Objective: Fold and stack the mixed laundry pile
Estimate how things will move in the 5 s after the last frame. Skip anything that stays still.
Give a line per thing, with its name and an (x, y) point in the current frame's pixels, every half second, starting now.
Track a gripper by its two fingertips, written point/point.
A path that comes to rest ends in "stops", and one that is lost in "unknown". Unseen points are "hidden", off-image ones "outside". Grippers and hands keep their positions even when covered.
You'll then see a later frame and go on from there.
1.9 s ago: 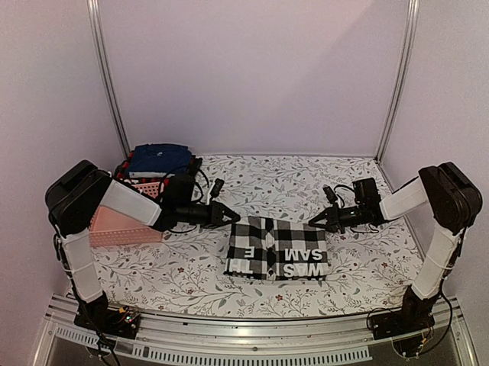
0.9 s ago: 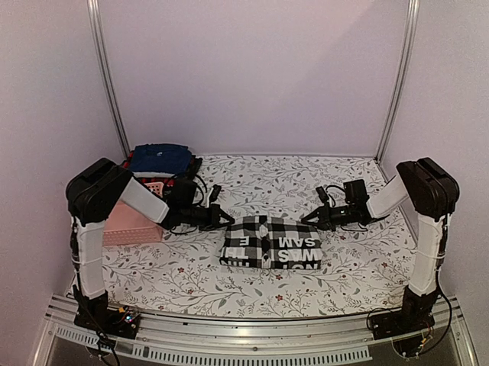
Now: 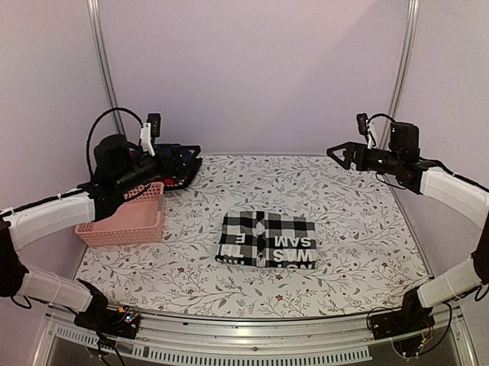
robot's left gripper: (181, 148)/(200, 150) (228, 216)/(240, 224) (255, 241)/(266, 243) (233, 248)/(245, 247) (249, 214)/(262, 212) (224, 216)/(240, 215) (268, 211)/(281, 237) (303, 251)/(303, 266) (303, 257)/(304, 259) (303, 244)/(303, 246) (303, 248)/(303, 250)
robot's right gripper: (327, 152)/(343, 154) (296, 210)/(302, 213) (278, 233)/(282, 243) (299, 236)/(300, 248) (284, 203)/(285, 213) (286, 205)/(290, 215) (317, 201)/(322, 209) (327, 223)/(333, 234) (327, 233)/(334, 246) (317, 234)/(322, 252) (306, 229)/(309, 248)

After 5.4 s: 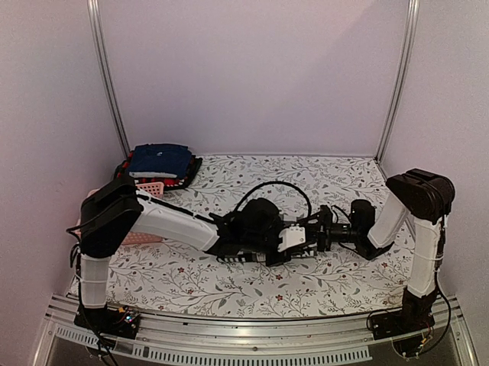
black and white plaid shirt: (269, 237) (268, 240) (292, 220) (351, 198) (389, 193) (343, 214) (307, 221) (298, 223) (288, 228) (277, 241) (272, 249)
robot's left gripper: (303, 251)/(303, 253) (300, 246)/(301, 258) (267, 221)/(278, 247) (246, 206)/(264, 234) (231, 195)/(253, 219) (205, 179)/(229, 196) (189, 181)/(212, 189) (231, 200)/(249, 206) (262, 228)/(274, 233) (227, 220)/(239, 222) (237, 214)/(246, 216)
robot's right gripper: (298, 223)/(300, 238) (295, 230)/(295, 231) (311, 206)/(311, 206) (371, 171)/(373, 171) (399, 153)/(401, 152) (313, 215)/(314, 214) (252, 231)/(266, 223) (299, 163)/(312, 163) (302, 216)/(312, 216) (298, 236)/(308, 236) (322, 232)/(331, 234)

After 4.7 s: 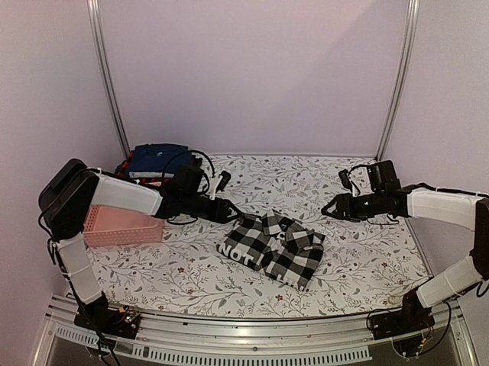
black and white plaid shirt: (272, 249) (272, 249) (272, 248) (271, 246) (272, 237) (273, 227) stops
robot's left gripper: (231, 213)/(241, 215) (241, 214)/(249, 216) (246, 215)/(252, 216) (244, 210)/(244, 210) (234, 205)/(234, 205) (233, 214)/(234, 214) (212, 175)/(234, 179) (178, 161)/(203, 162) (192, 217)/(214, 212) (184, 211)/(205, 202) (184, 212)/(206, 203)
robot's right gripper: (321, 212)/(331, 214) (321, 243)/(329, 246) (317, 248)/(322, 250) (318, 238)/(319, 238) (317, 221)/(317, 221) (311, 214)/(311, 214) (309, 183)/(327, 182) (322, 177)/(340, 175) (288, 226)/(302, 220) (235, 257)/(244, 243) (229, 253)/(236, 243)

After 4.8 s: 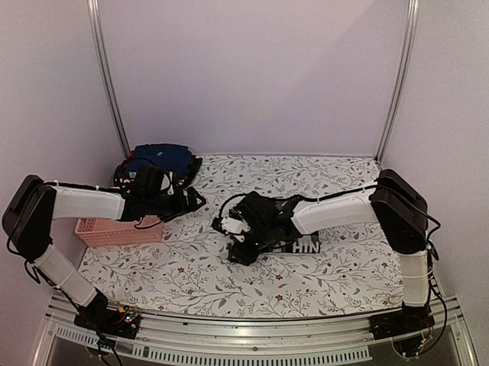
black and white plaid shirt: (274, 226) (274, 226) (274, 226) (274, 225) (275, 223) (275, 222) (270, 222) (261, 220) (233, 188) (205, 160) (190, 152)
robot's left gripper: (184, 211)/(205, 201) (184, 213)/(206, 204) (181, 207)/(202, 197) (184, 211)/(204, 200) (202, 208)/(220, 197) (219, 218)/(235, 204) (230, 222)/(239, 212) (234, 212)/(235, 212) (214, 185)/(215, 185) (193, 137)/(194, 137) (185, 130)/(186, 131)
robot's right gripper: (230, 260)/(239, 246) (231, 252)/(238, 241) (229, 245)/(236, 234) (230, 244)/(230, 243) (237, 221)/(237, 220) (232, 220)/(232, 219) (226, 222)/(226, 222) (222, 234)/(227, 222) (248, 232)/(267, 206) (257, 238)/(277, 214) (257, 238)/(277, 214)

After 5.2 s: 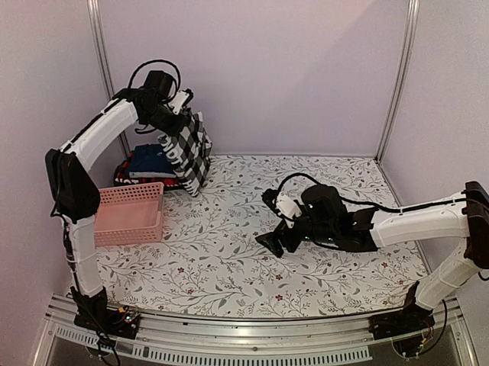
black and white plaid shirt: (187, 153) (177, 144) (163, 146) (154, 153) (151, 159) (151, 160) (151, 161) (150, 163) (144, 162) (143, 160) (149, 164)
robot's left gripper: (180, 129)/(180, 130) (166, 120)/(167, 120) (142, 121)/(143, 121) (132, 146)/(132, 146) (116, 145)/(135, 145) (150, 129)/(171, 134) (181, 152)/(201, 166) (169, 155)/(183, 167) (164, 152)/(171, 155) (168, 154)/(169, 154) (181, 170)/(184, 171)
robot's right gripper: (257, 238)/(277, 214) (256, 235)/(276, 211) (252, 231)/(272, 207) (248, 229)/(268, 205) (247, 228)/(267, 204) (253, 226)/(272, 204) (256, 230)/(276, 209) stops

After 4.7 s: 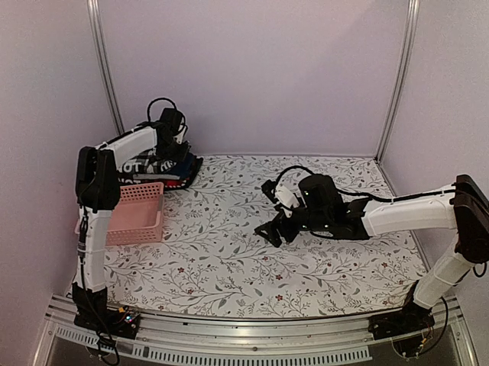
black and white plaid shirt: (145, 162) (152, 165) (183, 150) (195, 193) (206, 238) (207, 240) (208, 240) (205, 246) (202, 246) (204, 246) (238, 228)
robot's left gripper: (178, 158)/(179, 158) (176, 162)/(190, 167) (168, 103)/(193, 106) (217, 184)/(223, 188) (214, 248)/(224, 259) (211, 241)/(225, 258) (220, 219)/(233, 239) (225, 224)/(226, 226) (205, 194)/(230, 210) (197, 231)/(214, 237) (247, 232)/(258, 232)
robot's right gripper: (256, 230)/(276, 208) (256, 230)/(276, 208) (264, 220)/(284, 200) (272, 216)/(291, 201) (273, 217)/(290, 208) (241, 212)/(251, 211) (227, 235)/(232, 234) (227, 237)/(232, 236) (227, 239)/(231, 237) (239, 218)/(248, 215) (284, 218)/(294, 218)

